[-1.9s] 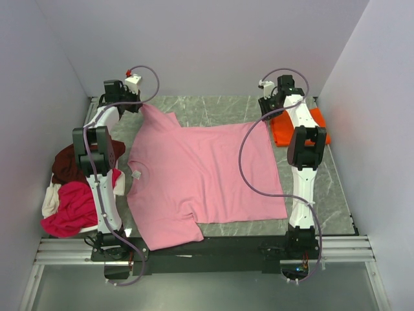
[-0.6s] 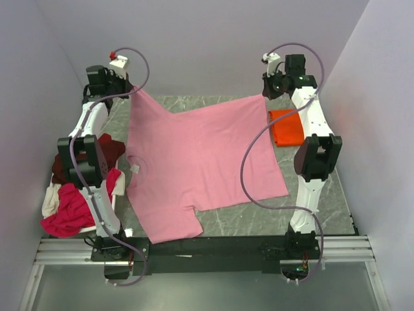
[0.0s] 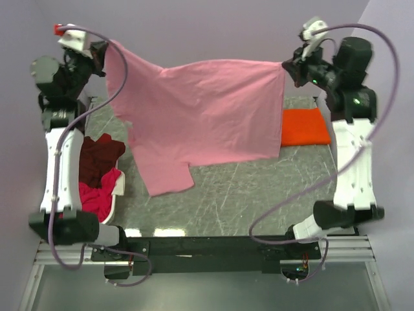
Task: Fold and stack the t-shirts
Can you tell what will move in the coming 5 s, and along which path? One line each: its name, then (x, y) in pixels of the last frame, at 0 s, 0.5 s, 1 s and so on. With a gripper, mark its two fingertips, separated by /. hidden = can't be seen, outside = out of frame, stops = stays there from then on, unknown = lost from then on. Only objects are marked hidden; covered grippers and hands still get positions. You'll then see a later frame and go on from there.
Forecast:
pink t-shirt: (195, 116) (204, 102) (204, 180) (204, 177) (203, 166) (203, 164) (203, 166) (203, 166) (203, 166) (203, 168) (203, 171)
robot's left gripper: (103, 43)/(103, 43) (36, 22)/(36, 22) (73, 38)/(73, 38) (142, 96)/(142, 96) (146, 90)/(146, 90) (144, 99)/(144, 99) (145, 100)/(145, 100) (143, 106)/(143, 106) (141, 111)/(141, 111) (140, 117)/(140, 117) (143, 126)/(143, 126)
robot's right gripper: (282, 62)/(282, 62) (358, 67)/(358, 67) (326, 70)/(326, 70) (267, 108)/(267, 108) (265, 98)/(265, 98) (265, 104)/(265, 104) (269, 109)/(269, 109) (271, 108)/(271, 108) (271, 106)/(271, 106) (273, 111)/(273, 111) (273, 118)/(273, 118)

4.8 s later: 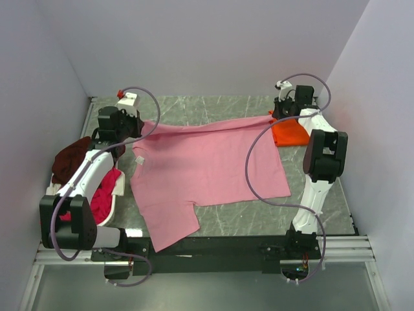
robot's left gripper: (142, 123)/(142, 123) (144, 136)/(147, 136) (145, 138)/(156, 140) (157, 144)/(168, 147) (162, 149)/(165, 150) (168, 152)/(169, 153) (167, 150)/(178, 151) (160, 141)/(168, 141) (164, 142)/(167, 142) (172, 144)/(172, 144) (180, 149)/(197, 154)
robot's right gripper: (273, 115)/(273, 115) (274, 121)/(278, 119) (271, 128)/(278, 124) (260, 137)/(266, 132) (260, 140)/(266, 135) (261, 140)/(266, 134) (261, 139)/(267, 134) (262, 139)/(267, 134) (262, 139)/(267, 134) (264, 139)/(269, 134) (266, 139)/(271, 134)

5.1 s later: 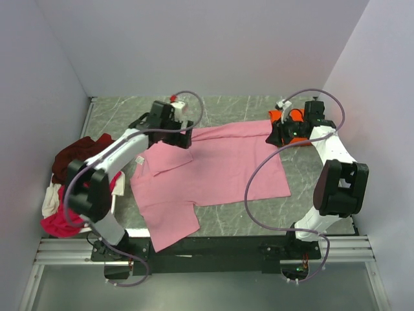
robot's left gripper: (171, 138)/(190, 143) (166, 153)/(179, 160) (185, 202)/(185, 222) (178, 225)/(175, 234) (192, 196)/(199, 209) (168, 151)/(181, 155) (186, 134)/(192, 138) (186, 136)/(191, 140) (188, 139)/(189, 140) stops
robot's right gripper: (266, 141)/(271, 135) (251, 197)/(247, 181) (246, 196)/(242, 180) (246, 192)/(243, 176) (246, 182)/(247, 167) (263, 123)/(269, 117) (261, 131)/(265, 124) (262, 132)/(266, 124) (262, 132)/(266, 125) (264, 132)/(267, 125) (265, 133)/(266, 131)

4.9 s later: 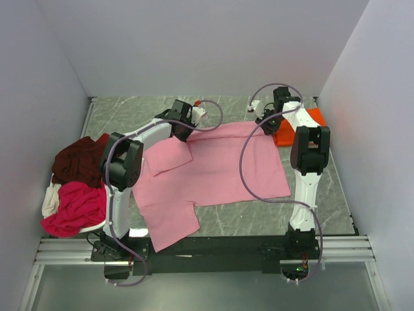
robot's left gripper: (187, 137)/(187, 137) (187, 138)/(187, 138) (186, 140)/(186, 140) (186, 140)/(188, 141) (165, 118)/(183, 128) (153, 134)/(153, 134) (152, 135)/(152, 135) (149, 126)/(149, 126) (140, 122)/(141, 122) (122, 86)/(140, 83) (127, 122)/(147, 122)
robot's right gripper: (265, 134)/(267, 130) (268, 133)/(268, 133) (269, 130)/(269, 130) (272, 130)/(272, 130) (267, 130)/(271, 123) (262, 125)/(262, 125) (262, 127)/(262, 127) (257, 120)/(257, 120) (254, 109)/(254, 109) (244, 118)/(248, 110) (212, 211)/(206, 199)

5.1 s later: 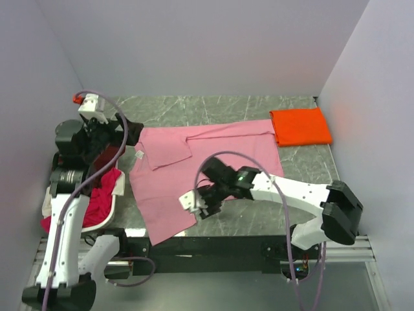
pink t-shirt: (202, 170) (202, 170) (202, 170) (204, 166) (207, 163) stops
robot's left gripper: (118, 123)/(140, 124) (103, 136)/(129, 136) (106, 141)/(130, 141) (108, 142)/(133, 143) (137, 145)/(155, 149) (166, 164)/(175, 171) (169, 156)/(175, 162) (172, 160)/(174, 162) (172, 156)/(172, 156) (173, 160)/(173, 160) (173, 160)/(173, 160)
robot's right gripper: (200, 216)/(193, 204) (173, 236)/(167, 225) (171, 232)/(170, 230) (174, 199)/(174, 199) (198, 159)/(202, 152) (223, 150)/(226, 143) (225, 150)/(228, 142) (226, 149)/(229, 142) (241, 167)/(241, 157) (275, 193)/(273, 186) (283, 200)/(282, 193)

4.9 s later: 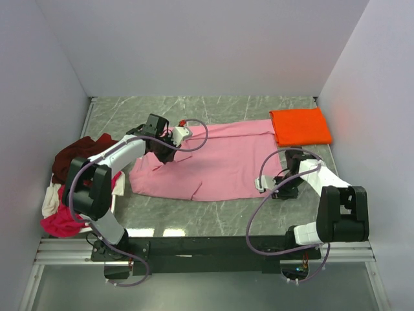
pink t-shirt: (208, 163) (208, 163) (208, 159) (208, 155) (208, 153) stops
robot's left gripper: (173, 160)/(173, 160) (173, 159)/(173, 159) (163, 140)/(163, 140) (161, 133)/(161, 133) (160, 126)/(160, 126) (155, 120)/(155, 120) (154, 116)/(154, 116) (153, 116)/(153, 116) (151, 120)/(151, 120) (155, 141)/(155, 141) (163, 163)/(165, 164)
robot's right gripper: (282, 200)/(280, 193) (283, 194)/(283, 192) (280, 178)/(280, 178) (279, 172)/(279, 172) (279, 164)/(279, 164) (278, 149)/(278, 149) (277, 149)/(277, 149) (277, 149)/(277, 149) (272, 150)/(277, 145) (210, 139)/(212, 131) (192, 150)/(194, 145)

